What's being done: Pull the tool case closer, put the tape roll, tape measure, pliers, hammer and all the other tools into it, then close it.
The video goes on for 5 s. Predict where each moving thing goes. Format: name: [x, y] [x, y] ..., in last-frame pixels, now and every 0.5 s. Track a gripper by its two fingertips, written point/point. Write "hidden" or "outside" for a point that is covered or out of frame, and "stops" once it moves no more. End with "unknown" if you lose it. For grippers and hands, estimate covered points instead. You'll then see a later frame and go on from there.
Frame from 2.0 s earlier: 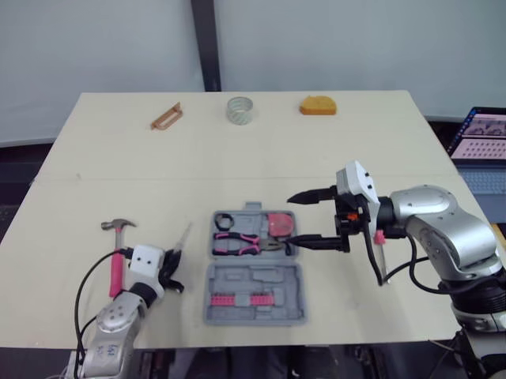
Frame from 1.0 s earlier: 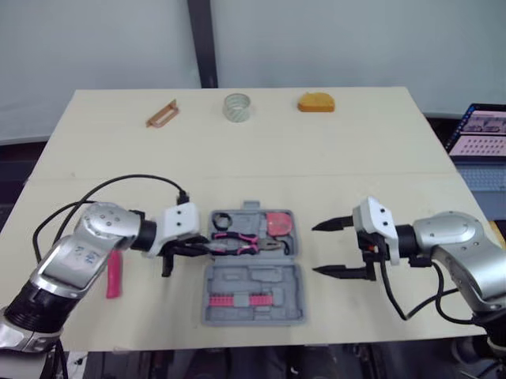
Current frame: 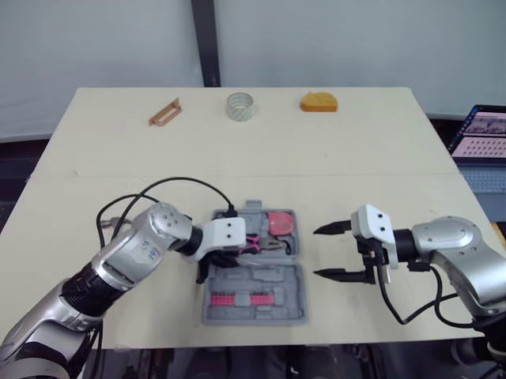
clear tester screwdriver: [241, 261] [248, 264] [250, 266] stops
left gripper: [239, 256]/[240, 265] [243, 259]/[245, 266] [244, 262]/[246, 269] [242, 264]/[244, 270] [242, 261]/[243, 274] [243, 258]/[244, 277] [246, 265]/[248, 271] [247, 266]/[249, 270] stops

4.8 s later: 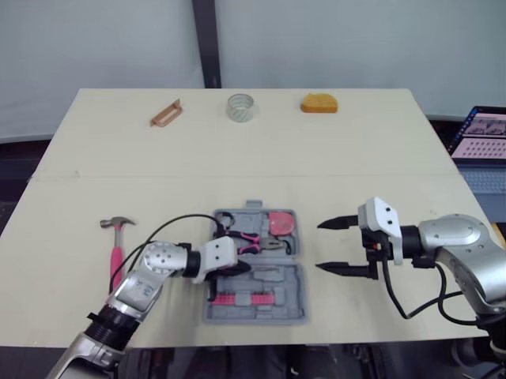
left gripper: [250, 266]/[251, 269] [250, 267]/[251, 270] [229, 250]/[236, 262] [139, 234]/[162, 253] [48, 251]/[83, 257] [45, 252]/[82, 256] [61, 249]/[98, 248] [92, 243]/[127, 241] [101, 240]/[127, 236] [104, 235]/[128, 231] [109, 232]/[126, 228]
right gripper: [317, 227]/[315, 265] [318, 227]/[316, 265] [331, 220]/[326, 254] [378, 219]/[364, 241] [419, 231]/[399, 245] [423, 232]/[401, 244] [399, 226]/[378, 241] [308, 207]/[301, 239] [282, 198]/[279, 235] [280, 196]/[277, 232] [279, 194]/[276, 229]

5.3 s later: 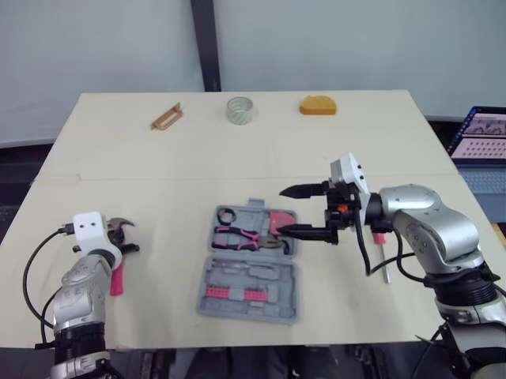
pink-handled hammer: [118, 255] [112, 246] [156, 251] [201, 256] [222, 267] [235, 273] [241, 275] [246, 276] [250, 276] stops
left gripper: [113, 232]/[121, 230] [119, 220]/[128, 220] [177, 235]/[182, 239] [234, 250]/[237, 258] [257, 265]/[259, 274] [269, 272]/[271, 281] [276, 275]/[278, 284] [280, 276]/[282, 284] [283, 275]/[284, 285] [285, 273]/[285, 287] [279, 268]/[279, 283]
right gripper: [279, 193]/[276, 229] [286, 189]/[283, 226] [299, 210]/[299, 250] [313, 230]/[314, 275] [316, 240]/[317, 284] [316, 239]/[316, 283] [319, 241]/[319, 284] [323, 244]/[323, 287] [326, 246]/[325, 288] [326, 245]/[325, 286] [326, 243]/[325, 283]

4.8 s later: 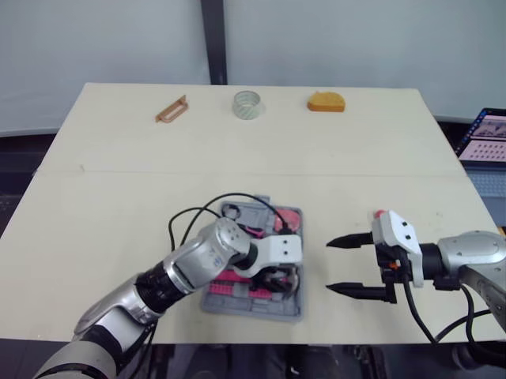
left gripper: [288, 271]/[287, 290] [267, 264]/[268, 273] [251, 263]/[253, 267] [251, 269]/[253, 273] [251, 274]/[253, 278] [252, 276]/[253, 280] [253, 280]/[254, 284] [236, 250]/[240, 272] [207, 227]/[216, 259] [177, 223]/[191, 252] [147, 219]/[166, 245]
right gripper: [326, 245]/[325, 286] [325, 239]/[324, 280] [326, 235]/[324, 276] [326, 236]/[325, 276] [327, 236]/[325, 276] [327, 237]/[325, 276] [328, 236]/[326, 275] [340, 231]/[336, 268] [362, 229]/[352, 259] [387, 232]/[368, 253] [411, 235]/[385, 246]

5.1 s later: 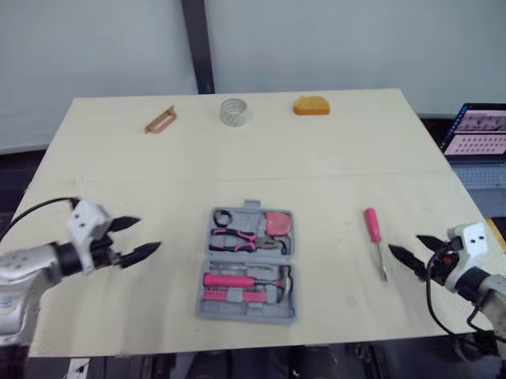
pink-handled screwdriver: [377, 242] [375, 241] [375, 241] [373, 240] [366, 235] [359, 230] [305, 247] [254, 278] [240, 297] [240, 303] [238, 307]
left gripper: [141, 219]/[161, 243] [238, 212]/[245, 249] [271, 212]/[276, 251] [276, 212]/[280, 252] [266, 215]/[271, 254] [257, 218]/[262, 256] [202, 246]/[210, 286] [159, 276]/[167, 319] [159, 281]/[166, 326] [163, 280]/[169, 325] [164, 279]/[170, 323]
right gripper: [416, 235]/[388, 245] [397, 234]/[364, 237] [392, 231]/[359, 233] [385, 231]/[353, 235] [374, 228]/[350, 232] [362, 225]/[348, 230] [304, 241]/[298, 250] [250, 273]/[247, 284] [235, 294]/[232, 302] [234, 300]/[232, 308] [233, 304]/[232, 311]

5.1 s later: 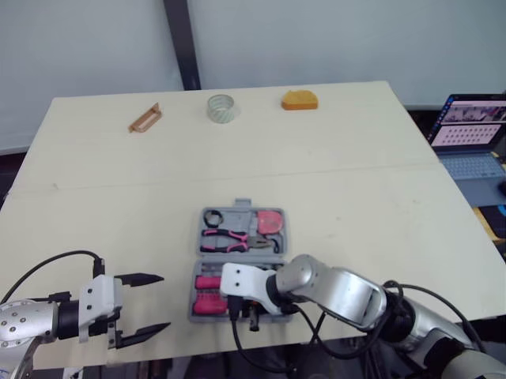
left gripper: [164, 279]/[171, 323] [164, 278]/[171, 322] [166, 278]/[173, 322] [174, 278]/[180, 322] [175, 276]/[181, 320] [176, 274]/[182, 317] [178, 275]/[184, 318] [181, 272]/[187, 316] [178, 261]/[186, 301] [182, 257]/[188, 284] [194, 259]/[192, 270]
right gripper: [233, 305]/[232, 312] [235, 298]/[232, 313] [233, 295]/[229, 313] [222, 303]/[222, 308] [226, 308]/[225, 312] [226, 307]/[225, 311] [225, 307]/[225, 311] [226, 307]/[226, 311] [249, 276]/[248, 280] [270, 257]/[270, 261] [283, 259]/[284, 263]

